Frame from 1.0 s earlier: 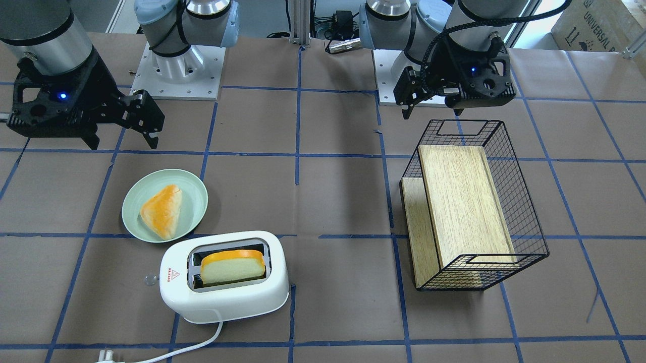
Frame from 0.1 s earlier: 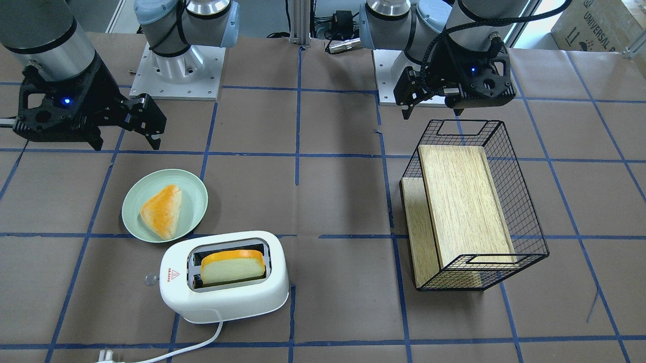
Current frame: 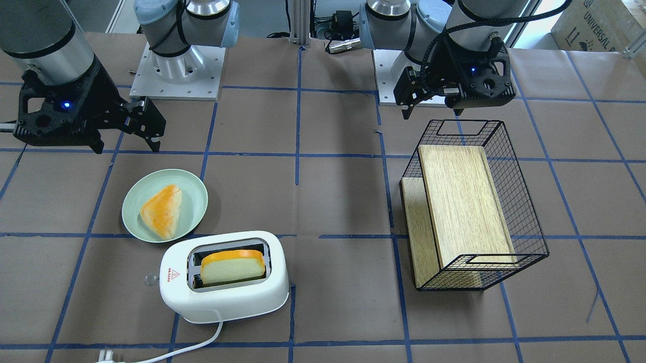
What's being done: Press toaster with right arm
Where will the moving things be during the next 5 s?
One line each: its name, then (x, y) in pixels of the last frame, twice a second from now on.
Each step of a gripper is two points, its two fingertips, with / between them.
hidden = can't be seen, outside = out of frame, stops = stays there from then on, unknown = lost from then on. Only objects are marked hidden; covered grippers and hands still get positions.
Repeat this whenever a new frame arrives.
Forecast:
left gripper: (157, 151)/(154, 152) (119, 189)/(116, 191) (111, 219)/(108, 222) (122, 244)/(121, 249) (134, 269)/(134, 275) (141, 276)/(141, 282) (147, 278)/(147, 283) (151, 280)/(151, 285) (156, 281)/(156, 286) stops

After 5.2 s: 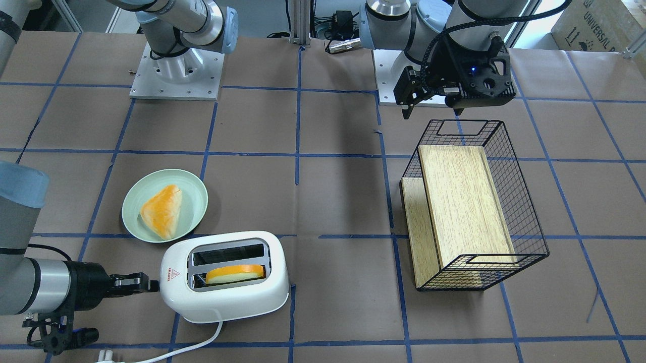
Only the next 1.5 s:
left gripper: (159, 284)/(159, 288) (140, 275)/(139, 281) (133, 235)/(131, 239) (130, 211)/(127, 214)

